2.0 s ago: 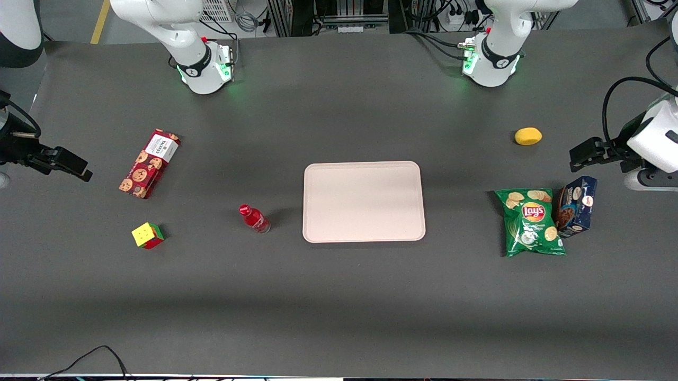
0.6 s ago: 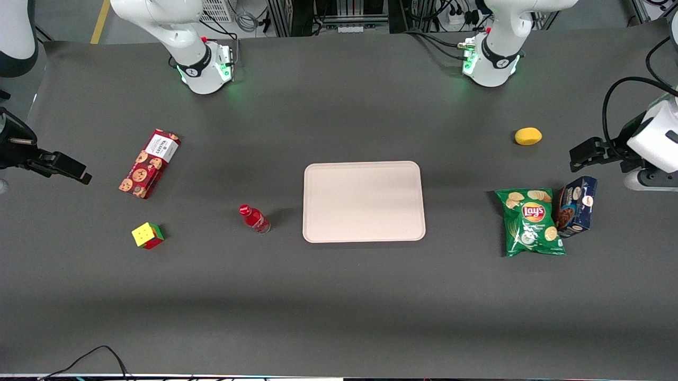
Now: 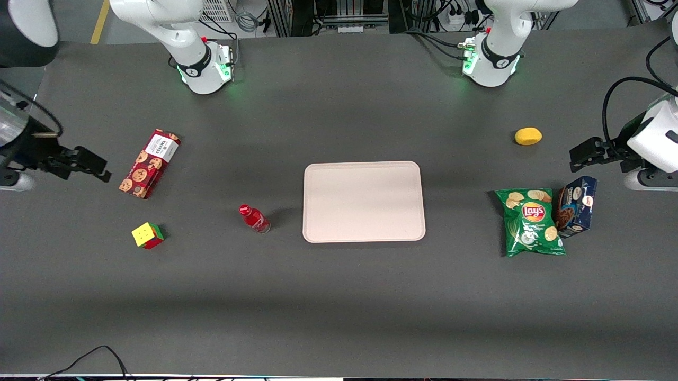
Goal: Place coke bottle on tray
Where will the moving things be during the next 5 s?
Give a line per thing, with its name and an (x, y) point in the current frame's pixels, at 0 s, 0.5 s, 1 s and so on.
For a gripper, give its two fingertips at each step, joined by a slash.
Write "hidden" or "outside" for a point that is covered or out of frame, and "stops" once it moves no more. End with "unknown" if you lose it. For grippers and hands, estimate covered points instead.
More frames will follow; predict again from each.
red coke bottle: (254, 219) (254, 219) (254, 219) (254, 219) (254, 219) (254, 219) (254, 219) (254, 219) (254, 219) (256, 222) (236, 204)
gripper: (69, 176)/(106, 179) (134, 170)/(174, 164) (188, 174)/(224, 165) (215, 191)/(248, 184) (225, 201)/(256, 194) (226, 209)/(257, 202) (227, 211)/(258, 204) (232, 213)/(258, 206) (242, 211)/(253, 208) (244, 212)/(254, 209) (216, 193)/(228, 190)

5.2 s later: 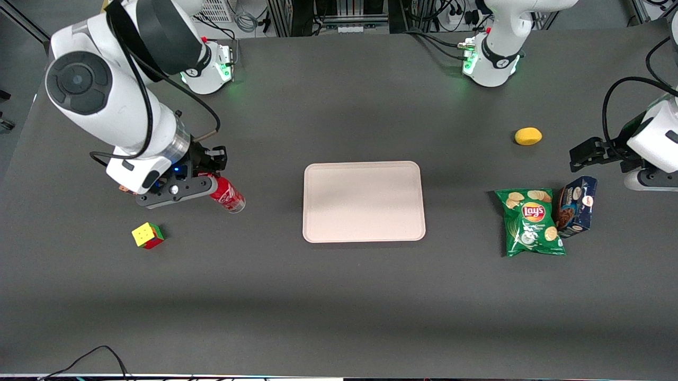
red coke bottle: (225, 194) (275, 168) (313, 164) (319, 194) (314, 202) stops
gripper: (205, 177)/(218, 174) (252, 152)/(265, 149) (305, 140)/(317, 137) (309, 185)/(320, 184) (307, 190)/(317, 188) (307, 191)/(318, 190) (308, 193)/(318, 191) (300, 194)/(326, 190) (297, 195)/(328, 191) (257, 193)/(295, 191) (134, 177)/(174, 178)

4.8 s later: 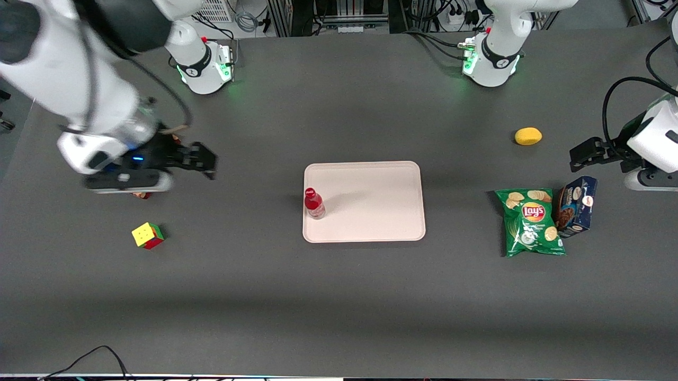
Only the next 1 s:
gripper: (170, 178)/(211, 176) (100, 182)/(136, 189) (64, 179)/(97, 191)

